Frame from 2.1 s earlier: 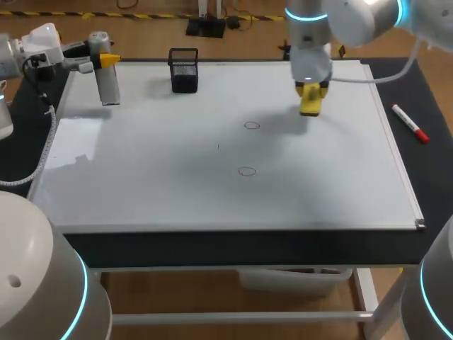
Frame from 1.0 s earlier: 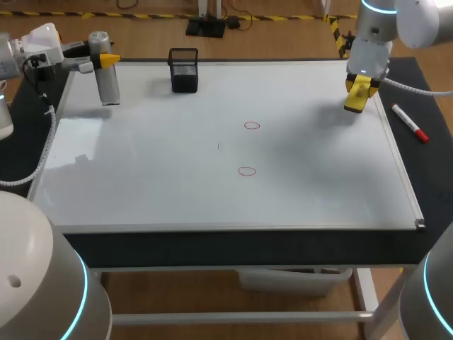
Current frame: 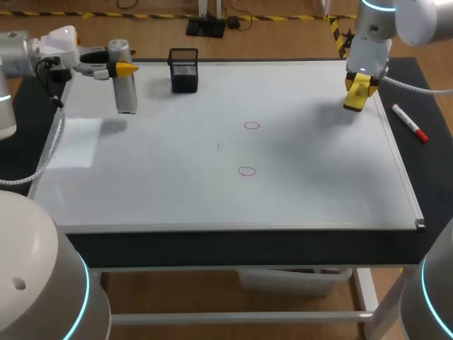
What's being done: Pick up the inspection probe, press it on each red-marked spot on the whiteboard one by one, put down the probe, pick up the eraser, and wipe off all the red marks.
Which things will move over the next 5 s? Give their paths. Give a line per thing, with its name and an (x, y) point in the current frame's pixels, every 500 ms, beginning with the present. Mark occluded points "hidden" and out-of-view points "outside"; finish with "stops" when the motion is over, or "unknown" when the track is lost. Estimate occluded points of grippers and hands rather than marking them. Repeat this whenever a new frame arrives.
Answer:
gray inspection probe: (123, 76) (154, 88) (185, 91) (215, 88) (231, 90) (246, 91) (253, 93) (254, 93) (254, 93) (247, 90) (224, 81)
robot's left gripper: (130, 58) (163, 70) (195, 73) (224, 70) (249, 73) (260, 74) (263, 75) (264, 76) (264, 76) (258, 72) (235, 62)

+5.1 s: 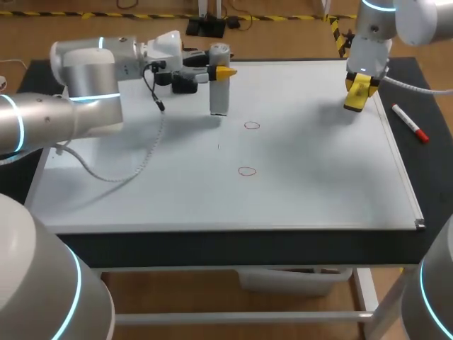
gray inspection probe: (219, 79) (188, 79) (163, 74) (137, 67) (120, 64) stops
yellow whiteboard eraser: (358, 92) (358, 92) (358, 92) (358, 92) (350, 93) (328, 96) (288, 102) (254, 106) (244, 113) (243, 117) (247, 118)
robot's left gripper: (228, 61) (195, 60) (168, 54) (138, 47) (122, 45) stops
robot's right gripper: (361, 90) (361, 90) (361, 90) (361, 90) (360, 90) (328, 93) (285, 100) (254, 104) (244, 110) (243, 113) (246, 116)

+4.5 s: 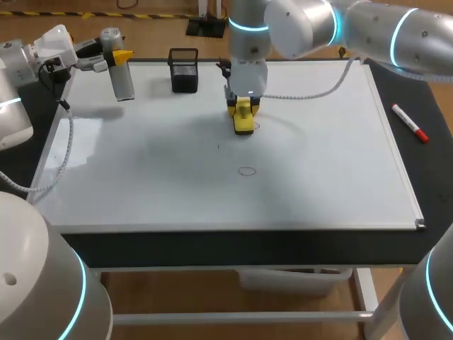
yellow whiteboard eraser: (243, 117) (247, 118) (255, 119) (267, 119) (260, 119) (245, 120) (246, 122) (253, 123) (269, 120) (293, 113) (317, 105)
robot's right gripper: (243, 113) (246, 116) (256, 115) (269, 116) (265, 106) (241, 117) (243, 119) (253, 120) (266, 119) (276, 113) (313, 99)

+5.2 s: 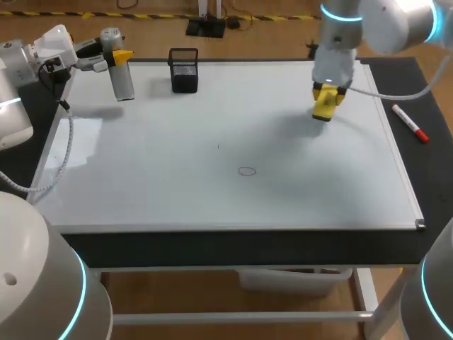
gray inspection probe: (118, 64) (118, 64) (118, 64) (137, 75) (170, 93) (203, 114) (225, 126) (239, 135) (242, 136) stops
yellow whiteboard eraser: (326, 102) (337, 103) (348, 105) (352, 106) stops
robot's left gripper: (122, 45) (122, 45) (122, 45) (137, 47) (176, 72) (214, 98) (236, 109) (251, 120) (256, 122) stops
robot's right gripper: (328, 99) (352, 103) stops

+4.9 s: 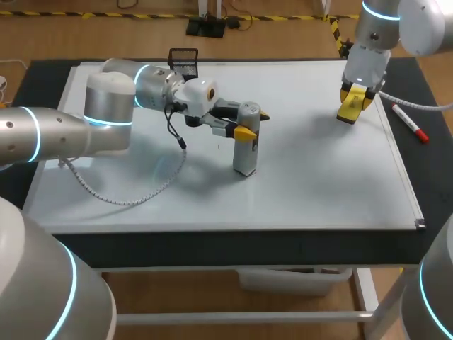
gray inspection probe: (247, 139) (233, 122) (218, 105) (190, 86) (166, 79) (158, 79) stops
yellow whiteboard eraser: (352, 106) (352, 106) (352, 106) (352, 106) (352, 106) (350, 106) (333, 115) (301, 131) (276, 144) (251, 158) (241, 166)
robot's left gripper: (259, 124) (254, 114) (227, 88) (198, 68) (172, 60) (163, 60) stops
robot's right gripper: (355, 103) (355, 103) (355, 103) (355, 103) (355, 103) (355, 103) (337, 113) (294, 129) (260, 146) (244, 159) (241, 163)

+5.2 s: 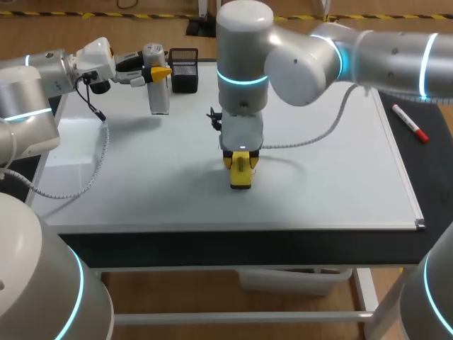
yellow whiteboard eraser: (241, 169) (244, 170) (259, 171) (268, 169) (278, 149) (278, 149) (287, 124) (295, 101) (297, 86) (294, 85) (292, 84)
robot's right gripper: (241, 165) (246, 166) (260, 167) (270, 164) (280, 146) (280, 145) (290, 119) (297, 97) (297, 83) (294, 78) (293, 79)

